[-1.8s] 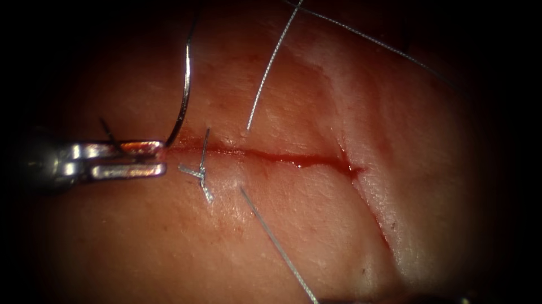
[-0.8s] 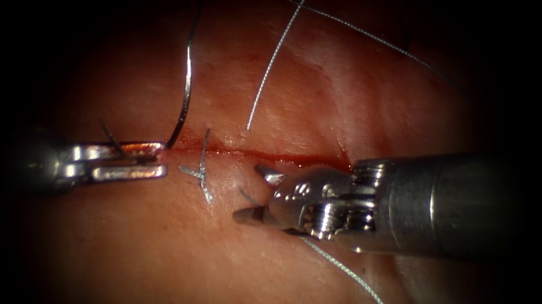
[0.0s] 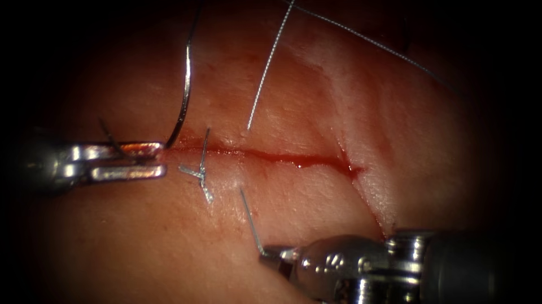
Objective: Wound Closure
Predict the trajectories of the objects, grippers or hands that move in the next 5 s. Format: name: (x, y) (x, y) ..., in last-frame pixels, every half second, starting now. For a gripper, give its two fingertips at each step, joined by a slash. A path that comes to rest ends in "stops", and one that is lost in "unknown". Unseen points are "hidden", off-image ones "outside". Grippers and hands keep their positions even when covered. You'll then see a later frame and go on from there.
curved suture needle: (174, 132) (174, 132) (174, 132) (173, 132) (173, 132) (172, 132) (167, 127) (154, 117) (127, 108) (118, 113) (118, 115)
long pale blue suture thread: (254, 145) (255, 149) (257, 152) (257, 152) (256, 153) (254, 164) (252, 175) (253, 182) (253, 182) (254, 182) (261, 186)
left gripper: (164, 148)/(166, 171) (164, 148)/(166, 171) (163, 148)/(166, 171) (164, 147)/(167, 171) (163, 148)/(165, 171) (163, 147)/(165, 171) (159, 141)/(161, 163) (150, 130)/(151, 149) (118, 116)/(125, 137) (65, 97)/(91, 148) (97, 92)/(120, 136)
right gripper: (261, 250)/(259, 258) (312, 289)/(310, 296) (341, 290)/(327, 303) (284, 213)/(264, 262) (251, 199)/(241, 225) (257, 245)/(255, 253) (270, 263)/(262, 288) (280, 256)/(266, 303) (284, 251)/(270, 303) (285, 250)/(270, 303) (308, 240)/(292, 295)

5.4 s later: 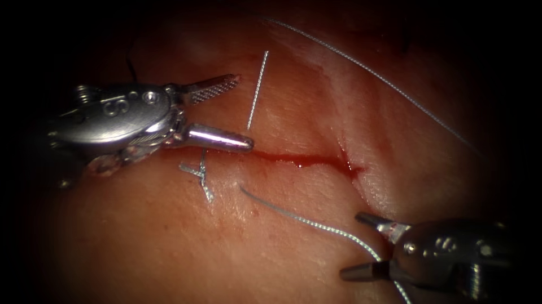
long pale blue suture thread: (284, 198) (301, 202) (264, 188) (254, 184) (253, 184) (253, 183) (253, 175) (253, 168) stops
left gripper: (239, 79)/(252, 145) (241, 129)/(250, 190) (259, 170)/(267, 226) (271, 196)/(276, 251) (269, 210)/(273, 264) (259, 212)/(264, 264) (255, 212)/(259, 261) (256, 214)/(259, 269) (272, 224)/(268, 290) (299, 239)/(286, 303) (314, 253)/(296, 303)
right gripper: (357, 216)/(340, 274) (392, 207)/(383, 267) (354, 192)/(349, 249) (312, 130)/(300, 171) (271, 88)/(251, 118) (252, 75)/(242, 91) (253, 60)/(251, 66) (259, 45)/(248, 59) (272, 39)/(249, 65) (282, 43)/(260, 70) (283, 47)/(261, 72)

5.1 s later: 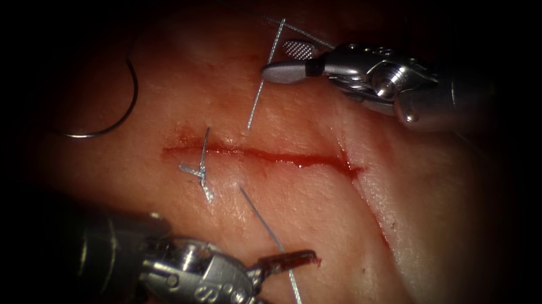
long pale blue suture thread: (253, 165) (253, 166) (251, 168) (250, 169) (248, 170) (247, 171) (249, 171) (246, 169) (246, 164) (244, 160) (239, 160)
left gripper: (317, 256)/(298, 303) (319, 281)/(314, 303) (278, 251)/(278, 262) (248, 212)/(249, 222) (237, 192)/(238, 203) (235, 189)/(236, 201) (237, 185)/(239, 196) (228, 147)/(235, 282) (246, 163)/(247, 284) (292, 205)/(275, 303) (292, 229)/(281, 294)
right gripper: (283, 47)/(261, 73) (283, 51)/(261, 77) (295, 80)/(278, 118) (283, 122)/(275, 173) (250, 161)/(250, 221) (219, 176)/(220, 240) (221, 181)/(222, 202) (228, 155)/(227, 165) (229, 137)/(229, 146) (224, 125)/(223, 134) (228, 127)/(227, 135)

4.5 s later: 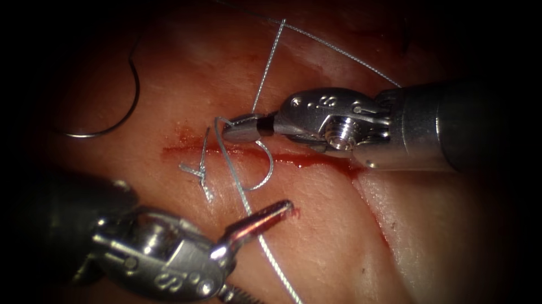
long pale blue suture thread: (244, 160) (239, 160) (234, 159) (219, 157) (195, 152) (195, 148) (213, 150) (227, 148) (247, 151) (243, 147) (237, 142)
left gripper: (292, 205)/(275, 303) (292, 229)/(281, 294) (292, 252)/(288, 283) (239, 250)/(239, 261) (152, 216)/(152, 229) (160, 213)/(161, 225) (204, 217)/(204, 229) (226, 189)/(226, 199) (268, 179)/(268, 189) (250, 165)/(248, 177) (226, 134)/(224, 145)
right gripper: (224, 125)/(223, 134) (228, 127)/(227, 135) (232, 128)/(231, 136) (245, 138)/(244, 146) (266, 151)/(265, 179) (255, 113)/(254, 150) (225, 62)/(224, 70) (212, 86)/(212, 94) (198, 101)/(198, 109) (194, 103)/(194, 111) (207, 97)/(207, 106)

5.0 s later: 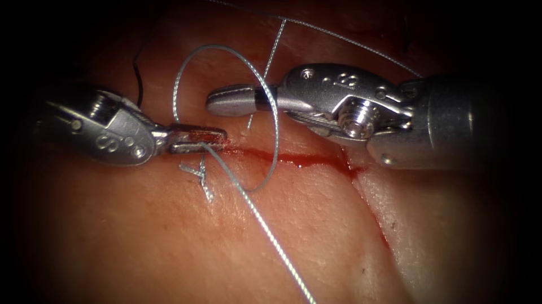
long pale blue suture thread: (237, 142) (259, 148) (252, 151) (248, 154) (255, 154) (266, 152) (272, 145) (269, 150) (263, 149) (258, 148) (251, 146)
left gripper: (226, 134)/(224, 145) (284, 151)/(282, 163) (266, 174)/(264, 186) (262, 196)/(260, 209) (266, 155)/(264, 169) (260, 73)/(258, 87) (266, 28)/(266, 40) (269, 48)/(270, 58) (257, 57)/(258, 66) (244, 57)/(245, 67) (229, 64)/(231, 74)
right gripper: (207, 97)/(207, 106) (188, 88)/(188, 96) (192, 58)/(179, 101) (204, 62)/(191, 106) (201, 83)/(189, 129) (195, 110)/(183, 159) (192, 134)/(185, 178) (191, 138)/(186, 177) (196, 113)/(190, 155) (199, 94)/(190, 138) (201, 85)/(194, 127)

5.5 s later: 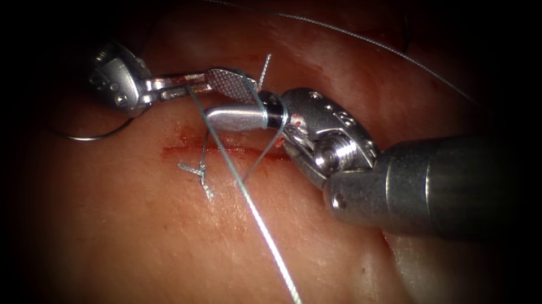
long pale blue suture thread: (246, 145) (244, 144) (251, 144) (258, 148) (262, 153) (265, 156) (263, 159) (258, 162) (260, 159) (262, 156) (269, 142)
left gripper: (213, 76)/(215, 87) (213, 92)/(215, 103) (226, 96)/(228, 108) (248, 119)/(249, 130) (255, 125)/(256, 136) (258, 127)/(259, 138) (256, 131)/(257, 142) (254, 135)/(254, 147) (241, 92)/(241, 102) (228, 48)/(227, 57) (250, 0)/(249, 9)
right gripper: (206, 74)/(203, 116) (215, 72)/(212, 112) (220, 63)/(215, 101) (225, 55)/(219, 92) (246, 64)/(233, 96) (270, 78)/(250, 104) (261, 85)/(247, 102) (242, 92)/(239, 98) (241, 116)/(238, 122) (240, 140)/(236, 146) (228, 149)/(224, 155)

